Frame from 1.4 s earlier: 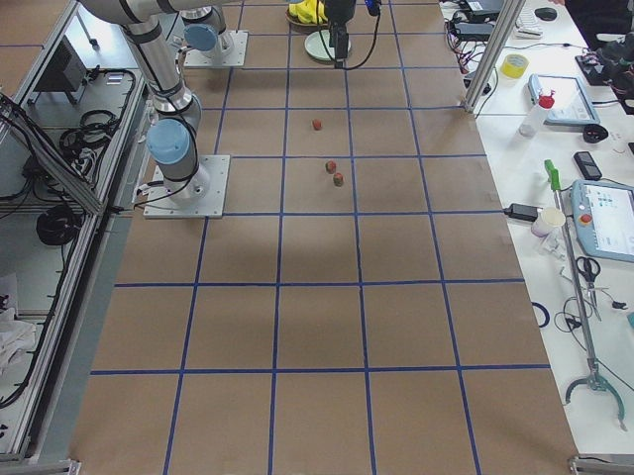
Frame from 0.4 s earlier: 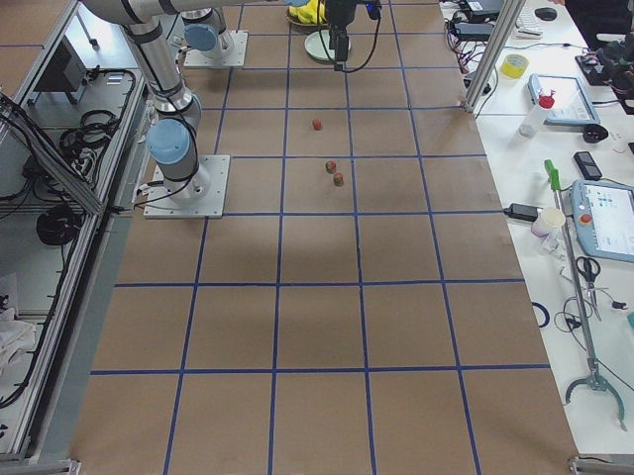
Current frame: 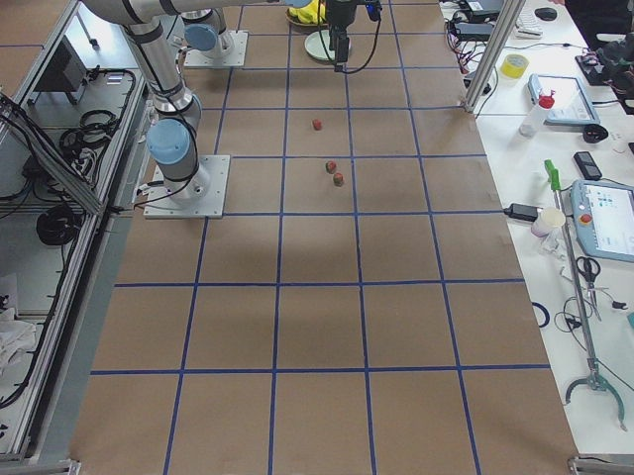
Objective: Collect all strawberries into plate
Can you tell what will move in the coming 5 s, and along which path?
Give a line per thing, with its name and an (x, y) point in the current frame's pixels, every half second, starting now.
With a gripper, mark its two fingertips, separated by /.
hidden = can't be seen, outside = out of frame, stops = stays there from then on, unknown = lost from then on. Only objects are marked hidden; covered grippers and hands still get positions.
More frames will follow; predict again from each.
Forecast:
robot's right gripper: (333, 51)/(338, 71) (333, 54)/(337, 74) (336, 62)/(340, 79) (325, 99)/(326, 115) (317, 115)/(317, 131) (317, 119)/(318, 125) (325, 96)/(325, 103) (329, 81)/(328, 90) (335, 80)/(335, 97) (343, 116)/(341, 133) (339, 141)/(339, 157)

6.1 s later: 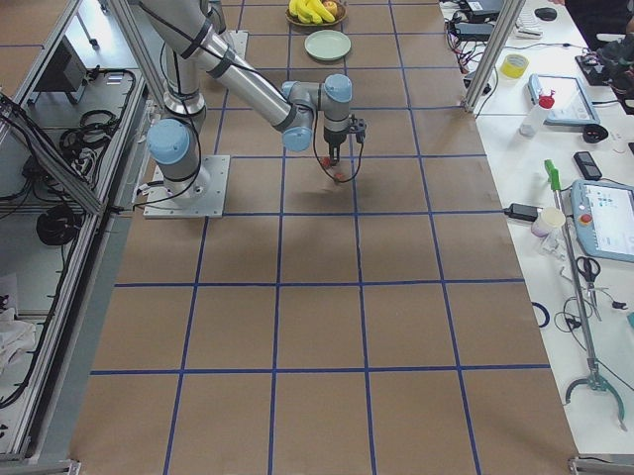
red strawberry: (328, 162) (330, 145) (333, 128) (335, 112) (336, 100) (338, 94) (340, 95) (340, 95) (340, 95) (340, 95) hidden
red strawberry: (338, 179) (338, 179) (338, 179) (338, 179) (338, 179) (338, 179) (338, 179) (338, 179) (338, 179) (338, 177) (337, 162)
robot's left gripper: outside outside outside outside outside outside outside outside (341, 22)/(343, 33) (339, 48)/(340, 61) (334, 69)/(336, 81)
robot's right gripper: (333, 160)/(333, 166) (336, 155)/(336, 157) (339, 142)/(339, 144) (343, 113)/(342, 114) (345, 93)/(344, 94) (344, 88)/(343, 97) (354, 94)/(353, 110) (355, 127)/(357, 145) (347, 161)/(352, 181) (337, 171)/(341, 189) (338, 177)/(339, 185)

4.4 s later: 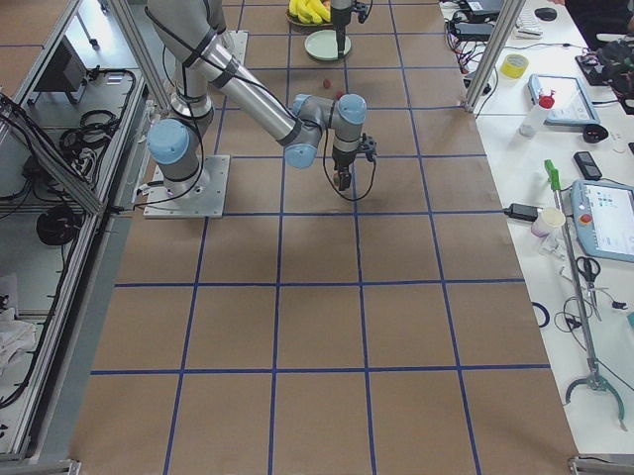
red strawberry: (338, 179) (337, 164) (336, 149) (336, 137) hidden hidden hidden hidden (331, 96) stops
robot's left gripper: (339, 45)/(340, 57) (335, 66)/(337, 79) (327, 75)/(328, 88) (326, 80)/(326, 88) (328, 74)/(328, 79) (332, 48)/(332, 52) (332, 32)/(331, 37) (334, 34)/(333, 38) (336, 33)/(335, 43) (341, 47)/(343, 58) (333, 69)/(338, 81)
robot's right gripper: (337, 170)/(341, 189) (337, 176)/(339, 186) (340, 163)/(342, 170) (336, 130)/(335, 137) (328, 109)/(327, 116) (327, 98)/(325, 105) (330, 90)/(328, 97) (338, 79)/(336, 97) (356, 62)/(354, 81) (368, 60)/(369, 81) (362, 60)/(363, 80)

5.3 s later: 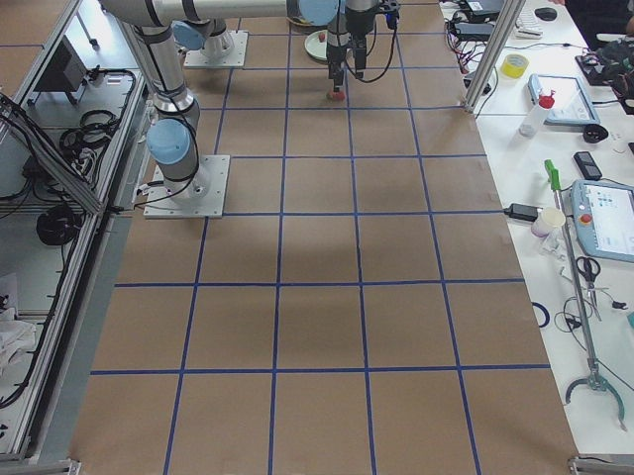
red strawberry: (331, 96) (331, 96) (331, 93) (333, 81) (330, 57) (327, 36) (319, 42) (313, 47) stops
robot's left gripper: (331, 78)/(336, 90) (329, 88)/(334, 100) (329, 94)/(332, 100) (332, 83)/(334, 88) (334, 51)/(335, 56) (328, 35)/(328, 39) (327, 34)/(327, 43) (337, 40)/(339, 53) (344, 64)/(345, 76) (344, 84)/(344, 95) (342, 94)/(341, 100)

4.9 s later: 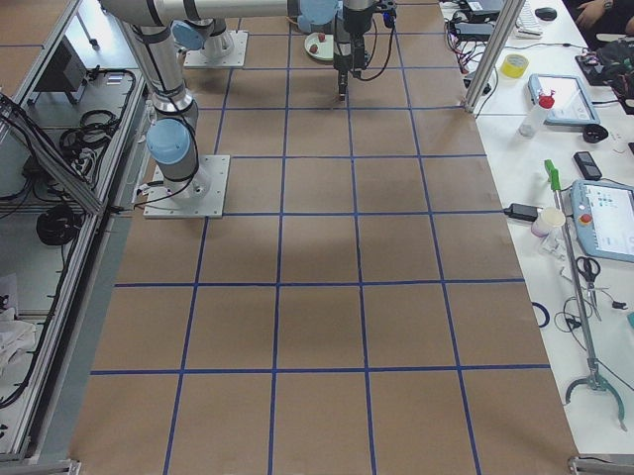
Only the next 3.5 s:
red strawberry: (340, 95) (340, 91) (341, 70) (342, 42) (338, 41) (334, 39) stops
robot's left gripper: (342, 92)/(342, 100) (341, 94)/(341, 98) (346, 67)/(346, 72) (343, 41)/(342, 46) (332, 42)/(331, 46) (334, 31)/(333, 43) outside/(345, 10) outside

